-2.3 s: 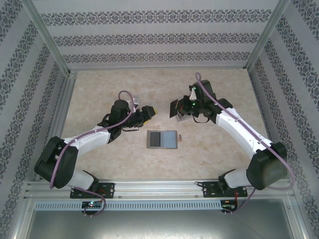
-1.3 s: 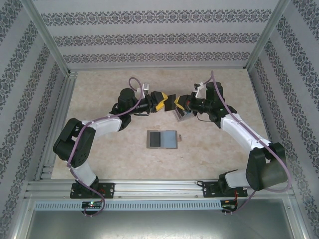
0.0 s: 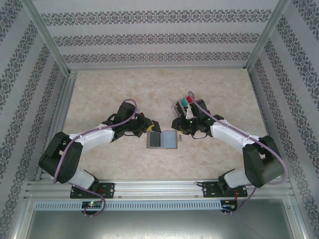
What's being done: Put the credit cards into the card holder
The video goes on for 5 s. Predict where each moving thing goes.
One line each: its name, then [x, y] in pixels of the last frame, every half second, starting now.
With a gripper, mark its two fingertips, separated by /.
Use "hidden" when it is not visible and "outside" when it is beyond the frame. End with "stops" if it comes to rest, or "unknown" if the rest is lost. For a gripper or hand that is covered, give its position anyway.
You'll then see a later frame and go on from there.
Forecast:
black credit card: [156, 127] [155, 134] [160, 139] [161, 139] [163, 138] [163, 138] [163, 139] [166, 139] [167, 138] stops
robot's left gripper: [153, 126]/[153, 125] [153, 133]/[153, 133] [158, 138]/[159, 138] [157, 139]/[157, 139] [161, 138]/[161, 138] [162, 138]/[164, 137] [159, 140]/[161, 139] [162, 139]/[164, 139] stops
robot's right gripper: [172, 127]/[175, 129] [171, 134]/[175, 135] [172, 137]/[175, 138] stops

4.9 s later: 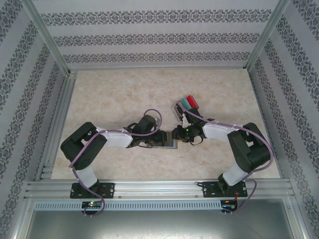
robot's left gripper: [163, 140]/[167, 139] [157, 140]/[162, 139] [158, 130]/[164, 130] [156, 125]/[164, 122] [171, 114]/[178, 111] [171, 116]/[178, 113] [172, 115]/[179, 112] [172, 114]/[180, 111] [172, 114]/[181, 109] [171, 114]/[179, 111] [168, 116]/[175, 113]
robot's right gripper: [172, 138]/[176, 139] [172, 138]/[176, 139] [178, 125]/[183, 127] [189, 105]/[197, 105] [196, 103]/[203, 104] [195, 103]/[202, 104] [194, 102]/[202, 103] [194, 102]/[202, 102] [194, 102]/[202, 102] [194, 103]/[202, 103] [191, 104]/[199, 104]

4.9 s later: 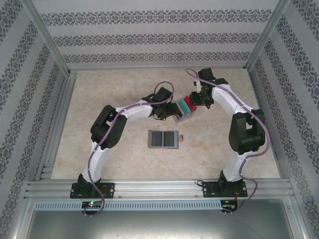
red credit card: [190, 103] [190, 104] [190, 105] [190, 104] [190, 104] [190, 104] [190, 103] [190, 103] [189, 101] [187, 97] [181, 95]
red credit card: [191, 103] [191, 104] [191, 104] [191, 104] [191, 104] [191, 104] [190, 103] [190, 103] [190, 101] [187, 97] [181, 95]
robot's left gripper: [168, 115]/[176, 112] [168, 116]/[175, 113] [168, 116]/[175, 113] [168, 116]/[176, 113] [168, 116]/[176, 113] [169, 116]/[176, 114] [169, 116]/[176, 114] [169, 117]/[176, 114] [169, 117]/[176, 114] [168, 117]/[176, 114] [158, 103]/[166, 96]
robot's right gripper: [193, 104]/[201, 104] [188, 104]/[196, 104] [189, 105]/[197, 104] [189, 104]/[197, 103] [190, 103]/[197, 102] [190, 103]/[196, 102] [191, 102]/[197, 101] [192, 102]/[194, 101] [192, 101]/[192, 101] [191, 96]/[191, 96] [187, 94]/[187, 94]

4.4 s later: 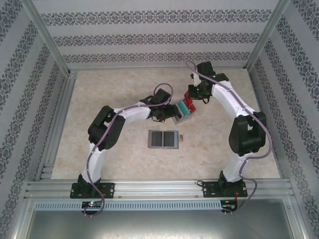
red credit card: [188, 98] [182, 96] [176, 94] [170, 92] stops
red credit card: [188, 98] [182, 95] [176, 93] [170, 91] [170, 92] [170, 92] [170, 92] [170, 90] [172, 90] [173, 89] [180, 87]
robot's left gripper: [168, 117]/[176, 114] [158, 108]/[168, 103] [168, 98]/[172, 89] [170, 94]/[172, 89] [169, 92]/[171, 88] [169, 91]/[170, 89] stops
robot's right gripper: [191, 97]/[191, 97] [189, 95]/[189, 95] [178, 91]/[178, 91] [175, 92]/[175, 92] [175, 92]/[175, 92] [176, 94]/[176, 94] [173, 93]/[175, 96] [171, 93]/[172, 94] [172, 92]/[174, 93] [174, 91]/[176, 93] [181, 90]/[181, 90]

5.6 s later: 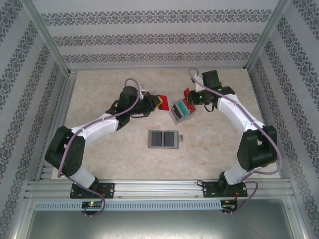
red credit card: [163, 103] [163, 104] [163, 106] [164, 106] [164, 102] [164, 98] [168, 101] [171, 101] [176, 122] [178, 137] [178, 138]
red credit card: [188, 96] [189, 100] [189, 103] [190, 106] hidden hidden hidden hidden [190, 104] stops
robot's left gripper: [162, 101]/[162, 101] [162, 105]/[162, 104] [163, 107]/[163, 106] [163, 107]/[163, 107] [165, 102]/[165, 102] [164, 97]/[164, 97] [167, 100]/[167, 99] [167, 101]/[168, 99] [152, 119]/[159, 114] [146, 135]/[155, 131] [145, 137]/[154, 133]
robot's right gripper: [189, 99]/[190, 99] [190, 103]/[191, 103] [190, 104]/[191, 104] [189, 106]/[194, 104] [179, 102]/[184, 105] [170, 100]/[173, 104] [170, 99]/[172, 102] [170, 100]/[170, 100] [177, 124]/[177, 124] [178, 139]/[178, 139] [180, 137]/[180, 137]

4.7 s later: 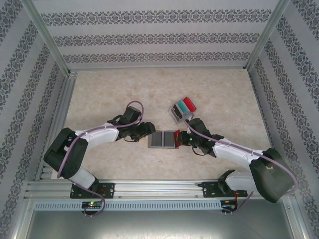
black credit card: [169, 139] [168, 139] [166, 137] [167, 138] [167, 138] [167, 138] [167, 138] [166, 138] [165, 138] [163, 137] [160, 137]
red credit card: [177, 138] [178, 137] [175, 135] [176, 133] [177, 133] [176, 134] [176, 134] [175, 134] [175, 134] [172, 134] [166, 131]
robot's right gripper: [179, 137]/[179, 137] [179, 137]/[179, 137] [176, 134]/[176, 134] [180, 135]/[180, 135] [178, 133]/[178, 133] [176, 134]/[176, 134] [177, 133]/[177, 133] [177, 134]/[177, 134] [178, 133]/[178, 133] [175, 133]/[175, 133] [169, 128]/[169, 128]

